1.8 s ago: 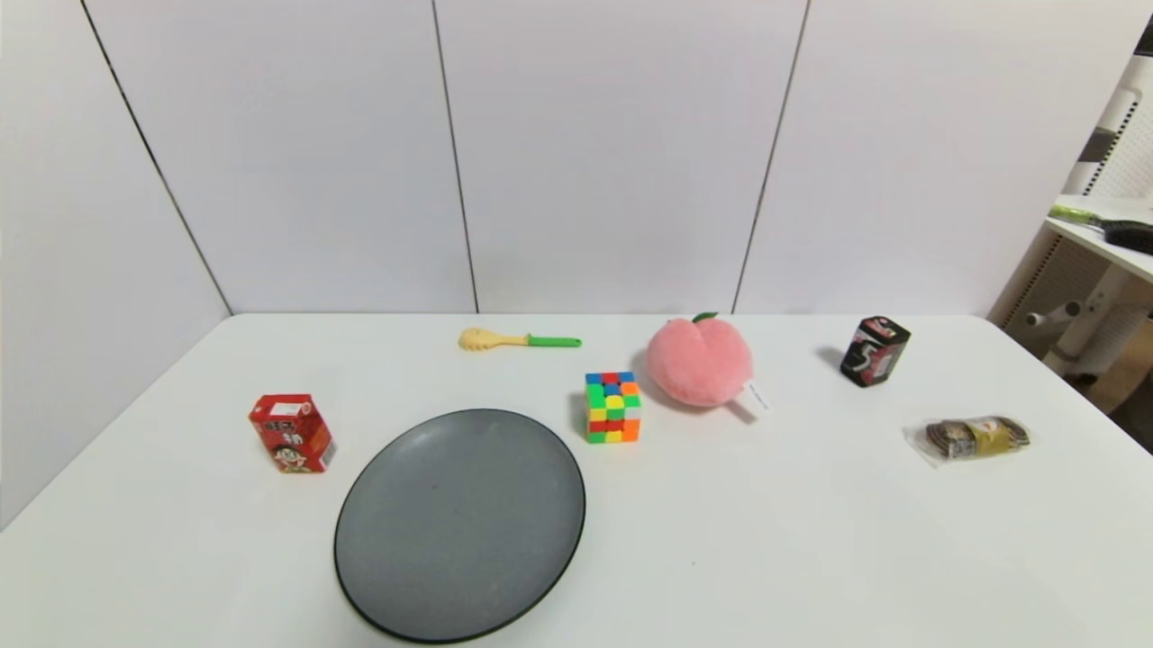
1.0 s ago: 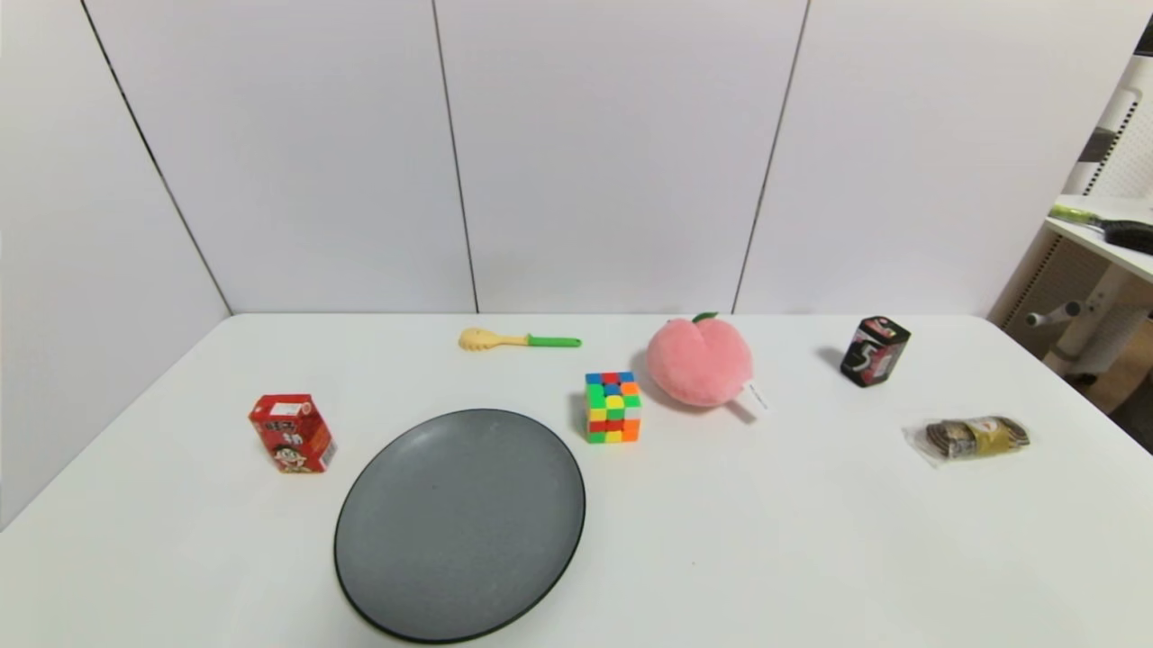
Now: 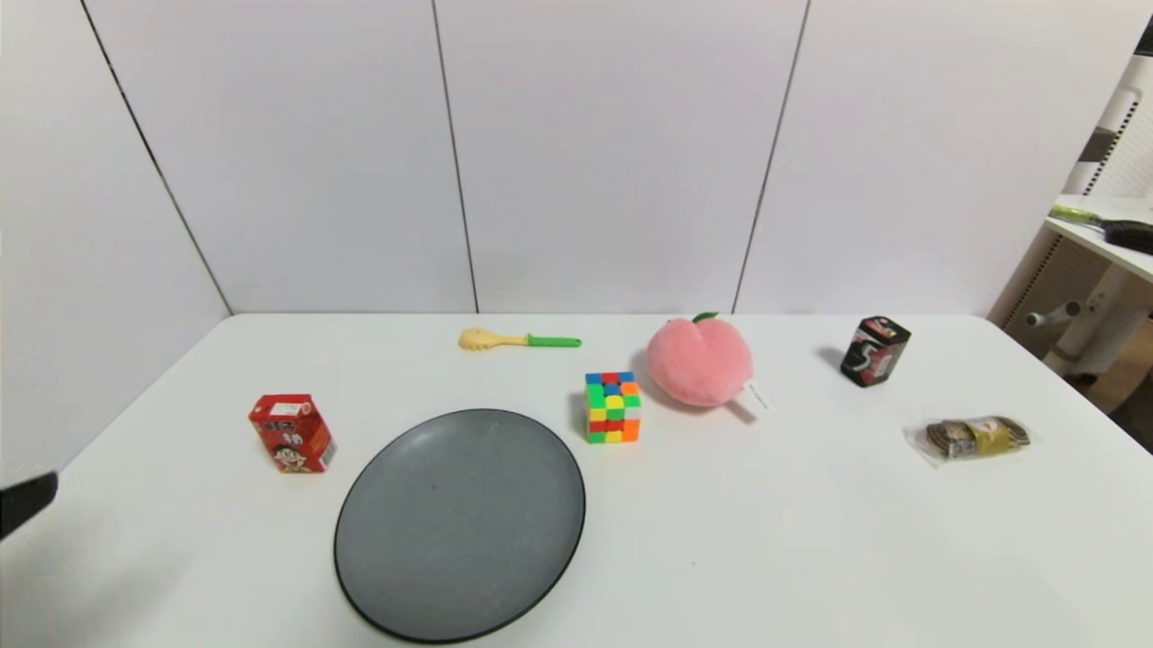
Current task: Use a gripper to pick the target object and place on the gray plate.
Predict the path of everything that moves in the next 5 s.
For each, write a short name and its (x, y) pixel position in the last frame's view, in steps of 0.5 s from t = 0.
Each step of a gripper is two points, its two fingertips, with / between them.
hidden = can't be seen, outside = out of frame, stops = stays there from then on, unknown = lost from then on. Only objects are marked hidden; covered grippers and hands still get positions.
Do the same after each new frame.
robot's left gripper: outside/(25, 473) (154, 244)/(229, 316) (358, 227)/(389, 289) (478, 247)/(496, 297) (521, 289)/(535, 333) (530, 320)/(542, 359) (530, 305)/(546, 341) (528, 309)/(545, 342) (527, 316)/(544, 349) (525, 321)/(543, 352) (517, 313)/(537, 344)

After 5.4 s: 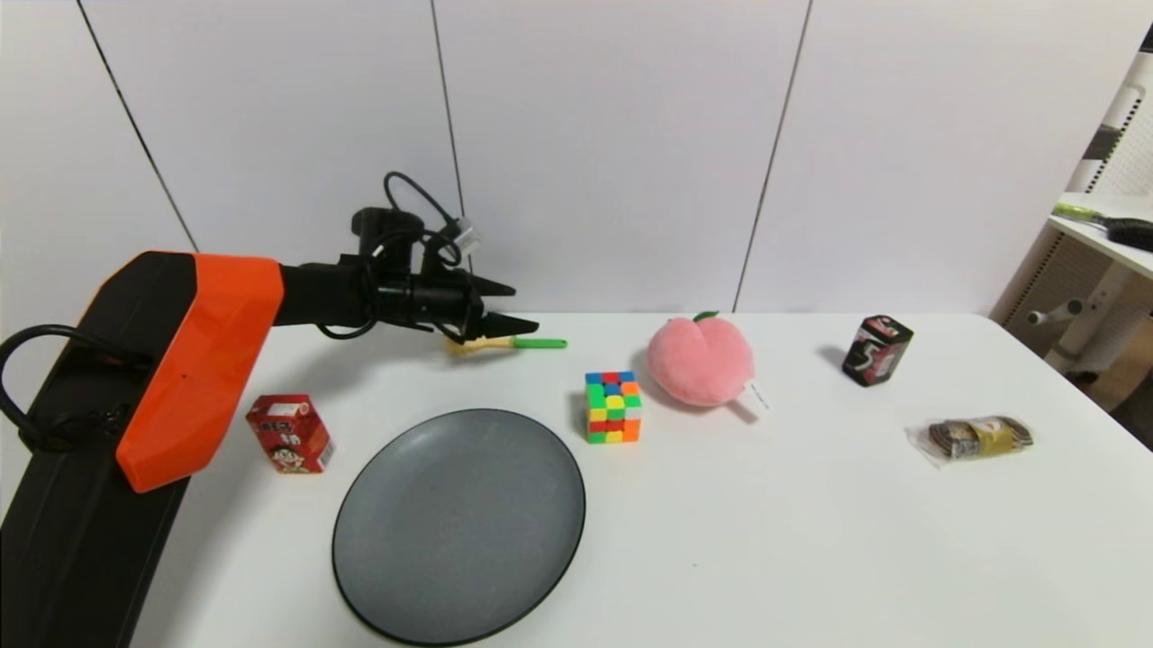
robot's left gripper: (514, 291)/(534, 323) (511, 304)/(530, 339) (505, 313)/(525, 351) (506, 318)/(525, 356) stops

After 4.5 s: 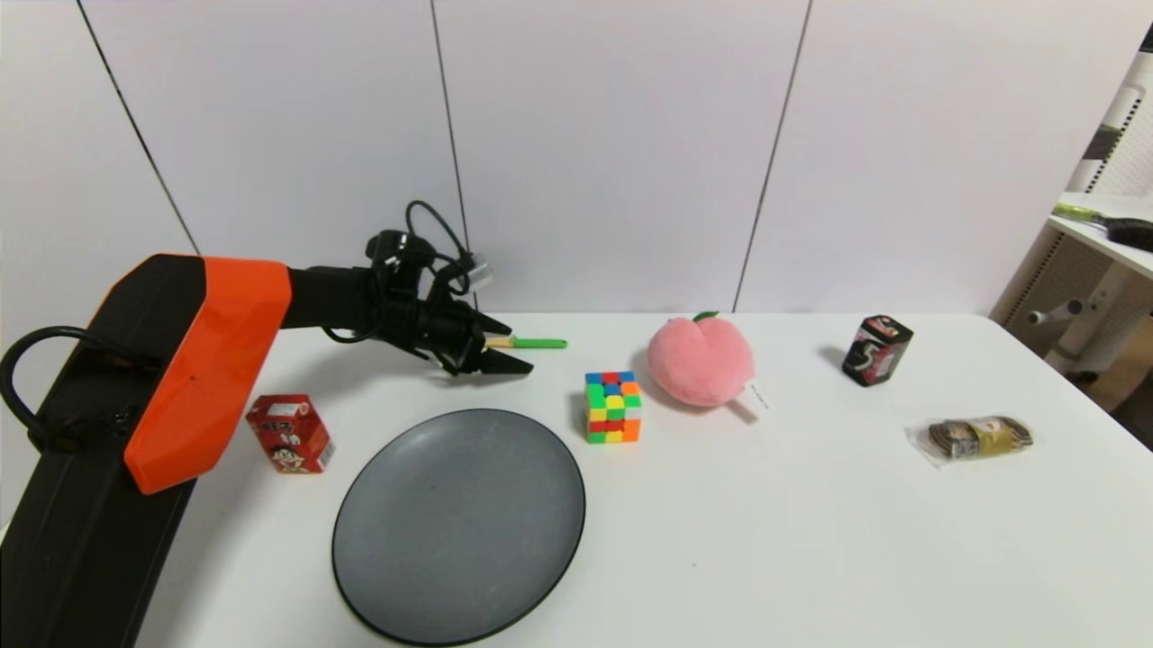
yellow pasta spoon with green handle: (504, 342) (504, 342) (504, 342) (504, 342) (504, 342) (506, 347) (508, 355) (502, 335) (477, 328) (445, 386) (441, 426)
robot's left gripper: (510, 329)/(530, 363) (509, 326)/(529, 362) (509, 327)/(529, 364) (509, 328)/(529, 365) (509, 328)/(529, 365) (517, 339)/(526, 356) (521, 345)/(522, 348) (516, 326)/(517, 329) (493, 312)/(495, 316) (455, 375)/(456, 380) (446, 448)/(445, 454)

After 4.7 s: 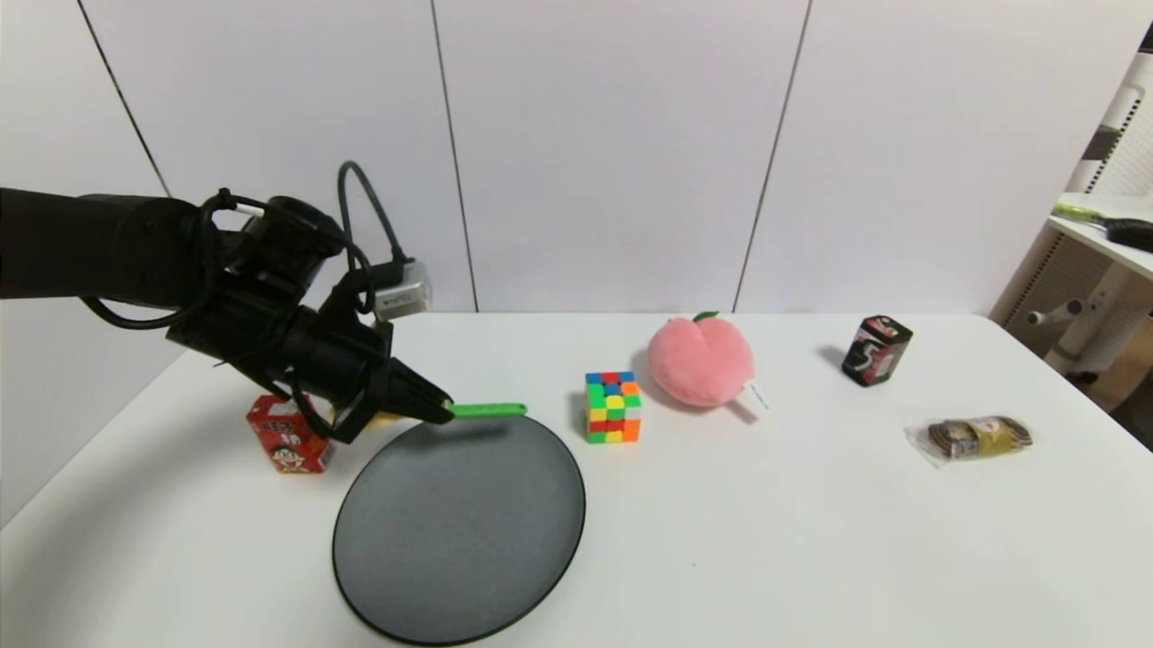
yellow pasta spoon with green handle: (434, 412) (444, 433) (453, 455) (463, 482) (465, 493) stops
robot's left gripper: (447, 404)/(447, 410) (454, 458)/(453, 464) (481, 459)/(481, 465) (482, 460)/(482, 474) (479, 443)/(477, 499) (405, 370)/(415, 455) (99, 292)/(182, 394) outside/(5, 515) outside outside outside

